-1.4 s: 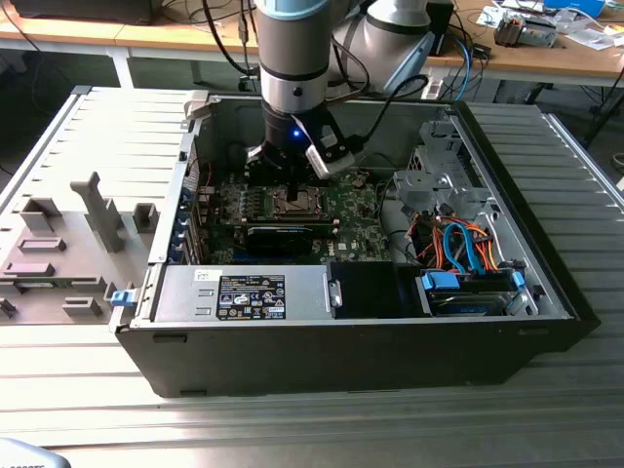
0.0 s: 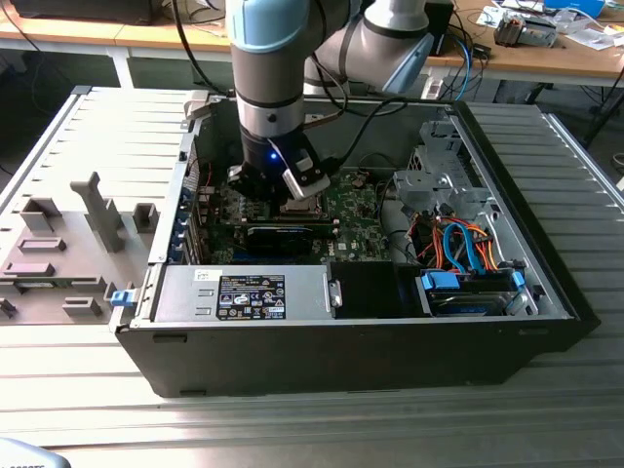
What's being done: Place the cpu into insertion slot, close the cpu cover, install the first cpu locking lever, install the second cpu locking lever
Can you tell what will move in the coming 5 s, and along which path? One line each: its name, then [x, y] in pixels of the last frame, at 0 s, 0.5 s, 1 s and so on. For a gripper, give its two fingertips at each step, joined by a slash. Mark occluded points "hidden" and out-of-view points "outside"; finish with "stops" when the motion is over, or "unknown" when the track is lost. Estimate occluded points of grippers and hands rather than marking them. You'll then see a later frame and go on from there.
gripper: [276, 215]/[276, 215] [273, 220]/[273, 220] [272, 222]/[272, 222] [271, 221]/[271, 221] [271, 220]/[271, 220] [271, 220]/[270, 220] [271, 219]/[270, 219] [270, 219]/[270, 219] [270, 215]/[269, 215] [280, 210]/[279, 210] [291, 211]/[291, 211]

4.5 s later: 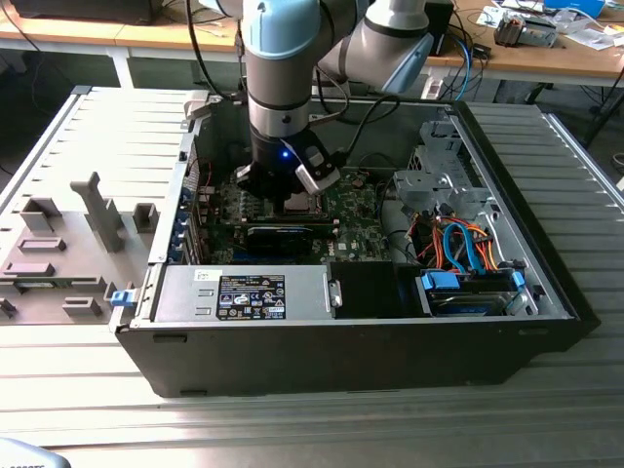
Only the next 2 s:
gripper: [280, 210]/[279, 210] [291, 211]/[291, 211] [299, 208]/[299, 208] [300, 199]/[299, 199] [300, 193]/[300, 193]

